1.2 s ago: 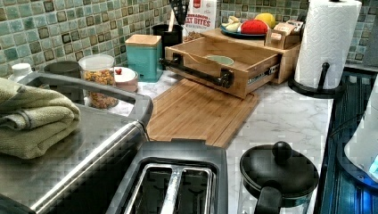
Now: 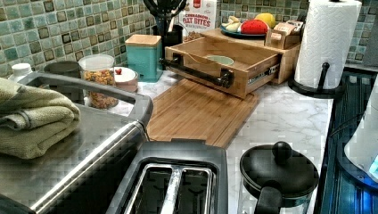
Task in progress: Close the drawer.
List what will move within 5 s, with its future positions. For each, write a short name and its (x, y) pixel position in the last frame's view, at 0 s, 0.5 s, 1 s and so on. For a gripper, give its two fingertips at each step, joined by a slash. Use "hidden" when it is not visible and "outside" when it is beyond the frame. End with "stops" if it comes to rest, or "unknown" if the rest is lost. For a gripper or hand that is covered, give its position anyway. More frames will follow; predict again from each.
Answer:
wooden drawer with black handle: (221, 64) (221, 64) (221, 64) (221, 64) (221, 64) (224, 63) (230, 60) (243, 55) (250, 52) stops
black robot gripper: (162, 41)/(165, 41) (167, 63)/(171, 64) (171, 80)/(175, 81) (173, 86)/(176, 86) (177, 83)/(180, 83) (185, 76)/(188, 77) (192, 72)/(196, 72) (211, 63)/(215, 64) (222, 58)/(226, 59) stops

